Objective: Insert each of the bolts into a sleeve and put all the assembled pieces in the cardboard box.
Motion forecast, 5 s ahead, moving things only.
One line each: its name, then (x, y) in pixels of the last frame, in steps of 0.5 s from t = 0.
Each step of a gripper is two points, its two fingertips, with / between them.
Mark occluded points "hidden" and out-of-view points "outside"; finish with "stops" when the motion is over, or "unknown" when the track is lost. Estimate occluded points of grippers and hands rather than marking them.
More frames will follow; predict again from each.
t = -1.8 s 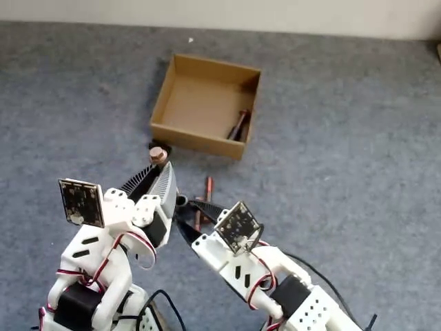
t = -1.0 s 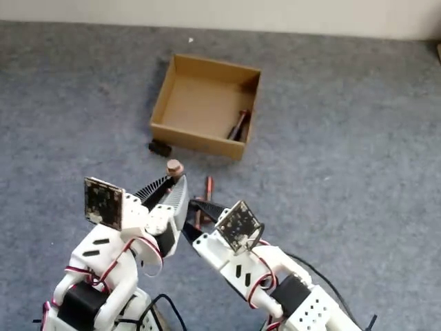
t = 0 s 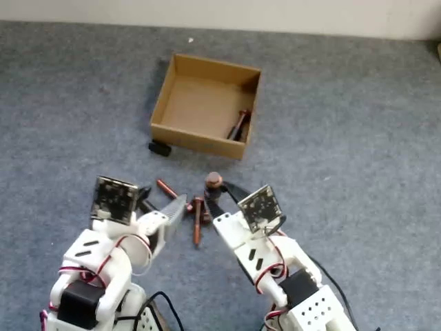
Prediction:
copper bolt: (213, 187) (232, 185) (245, 174) (239, 131) (237, 110) (220, 113) (201, 105) (181, 98) (173, 94) stops
black sleeve: (212, 195) (230, 193) (243, 182) (238, 140) (235, 117) (214, 126) (195, 118) (177, 111) (170, 108) stops
black sleeve: (160, 148) (160, 148) (160, 148) (160, 148) (160, 148) (160, 148) hidden hidden (150, 147) stops
left gripper: (150, 188)/(186, 195) (131, 185)/(153, 196) (115, 182)/(127, 196) (115, 182)/(127, 196) (115, 182)/(127, 196) (115, 182)/(127, 196) (99, 184)/(113, 196) (82, 185)/(99, 196) (76, 186)/(93, 197) stops
right gripper: (206, 197)/(222, 184) (223, 194)/(240, 184) (236, 182)/(253, 175) (230, 140)/(246, 135) (231, 119)/(249, 114) (231, 127)/(252, 118) (197, 137)/(217, 127) (163, 146)/(182, 137) (147, 153)/(165, 141) stops

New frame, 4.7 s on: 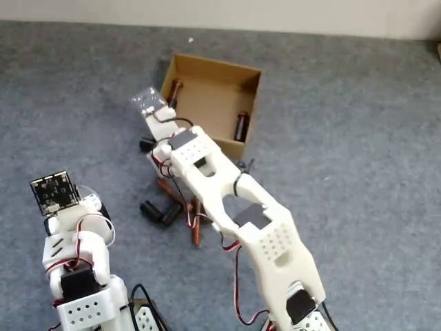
black sleeve: (150, 146) (149, 146) (148, 147) (147, 148) hidden hidden hidden hidden (226, 205) hidden hidden
right gripper: (150, 155)/(164, 140) (147, 155)/(161, 140) (145, 154)/(159, 140) (144, 154)/(156, 141) (151, 160)/(160, 150) (178, 184)/(188, 175) (231, 206)/(241, 198) (240, 211)/(255, 200) (229, 212)/(246, 198) (222, 211)/(235, 200) (222, 210)/(232, 200)

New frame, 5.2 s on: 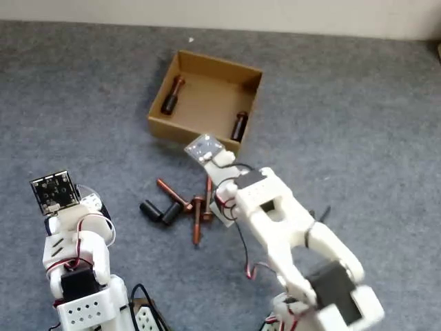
black sleeve: hidden (235, 205) (269, 195) (275, 191) (292, 189) (301, 185) stops
copper bolt: (198, 220) (198, 220) (198, 220) (198, 220) (198, 220) (197, 219) (195, 214) (185, 218) (180, 228) (181, 232) (180, 232)
copper bolt: (209, 200) (209, 200) (209, 200) (209, 200) (209, 200) hidden (218, 200) stops
left gripper: (76, 186)/(93, 197) (77, 186)/(94, 197) (103, 198)/(121, 205) (129, 195)/(148, 207) (172, 201)/(190, 212) (189, 204)/(206, 214) (190, 206)/(202, 213) (183, 212)/(192, 217) (177, 218)/(189, 227) (176, 220)/(191, 231) (176, 220)/(191, 232)
right gripper: (222, 210)/(232, 200) (230, 212)/(242, 202) (263, 201)/(278, 194) (268, 195)/(283, 192) (284, 191)/(299, 191) (294, 188)/(309, 188) stops

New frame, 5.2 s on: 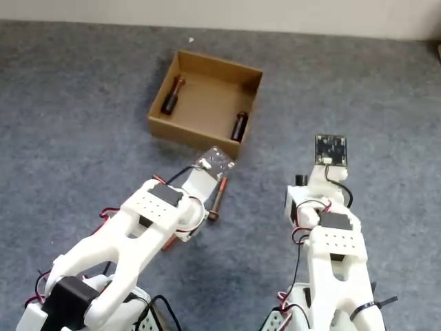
black sleeve: (301, 185) (301, 185) (301, 185) (298, 178) (273, 170) (243, 179) (223, 177) (217, 181) (216, 178) (216, 176) (211, 179)
copper bolt: (179, 232) (181, 233) (181, 232) (170, 218) (158, 181) (154, 166) (174, 152) (198, 157) (199, 157) (200, 157) (195, 154)
left gripper: (176, 220)/(191, 232) (179, 221)/(192, 232) (185, 221)/(193, 228) (167, 209)/(176, 214) (152, 177)/(164, 178) (147, 161)/(162, 161) (167, 148)/(184, 149) (192, 152)/(209, 156) (192, 151)/(209, 155) (193, 150)/(210, 154) (188, 148)/(206, 152)
right gripper: (294, 188)/(309, 188) (294, 188)/(309, 188) (294, 188)/(309, 188) (289, 181)/(306, 182) (263, 175)/(280, 176) (234, 185)/(251, 183) (214, 184)/(232, 179) (209, 191)/(225, 181) (208, 189)/(225, 178) (208, 187)/(224, 174) (202, 190)/(218, 175)

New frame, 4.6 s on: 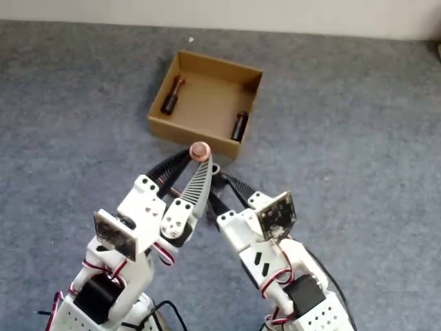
black sleeve: (216, 175) (210, 180) (204, 184) (202, 186) (207, 183) (212, 183) (221, 185) (233, 186) (240, 190) (234, 169) (229, 129)
copper bolt: (200, 157) (194, 154) (188, 151) (192, 155) (201, 163) (212, 173) (224, 178) (235, 182) (241, 185) (235, 162) (229, 122)
left gripper: (193, 150)/(210, 154) (187, 148)/(204, 151) (181, 146)/(199, 149) (186, 150)/(203, 153) (194, 158)/(211, 163) (201, 167)/(219, 176) (191, 177)/(207, 186) (168, 186)/(180, 193) (137, 193)/(149, 201) (132, 191)/(144, 198) (131, 190)/(143, 197)
right gripper: (207, 187)/(224, 174) (201, 191)/(216, 175) (194, 195)/(208, 177) (193, 197)/(207, 178) (199, 193)/(213, 175) (203, 186)/(221, 173) (210, 182)/(231, 173) (221, 182)/(241, 176) (230, 189)/(249, 182) (224, 169)/(243, 164) (219, 130)/(237, 125)

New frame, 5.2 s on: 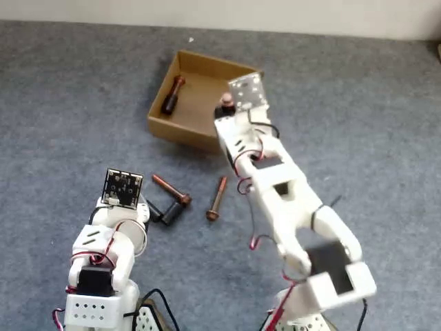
black sleeve: (227, 111) (217, 118) (207, 124) (197, 121) (187, 120) (182, 119) stops
copper bolt: (227, 104) (218, 110) (209, 115) (198, 113) (188, 112) (182, 111) stops
black sleeve: (172, 213) (172, 213) (172, 213) hidden hidden hidden hidden (257, 197) (260, 195) (263, 192) (264, 192)
left gripper: (131, 190)/(143, 197) (116, 190)/(128, 196) (102, 190)/(115, 196) (96, 189)/(109, 195) (93, 189)/(105, 194) (92, 189)/(104, 194) (92, 189)/(104, 194) (92, 189)/(104, 194) (93, 181)/(112, 194) (95, 173)/(119, 193) (114, 170)/(136, 194)
right gripper: (217, 112)/(235, 108) (217, 126)/(236, 121) (209, 148)/(230, 142) (174, 196)/(195, 200) (166, 207)/(182, 214) (167, 203)/(181, 211) (198, 199)/(213, 204) (247, 197)/(265, 197) (251, 194)/(268, 195) (254, 192)/(271, 193) (254, 192)/(272, 193)

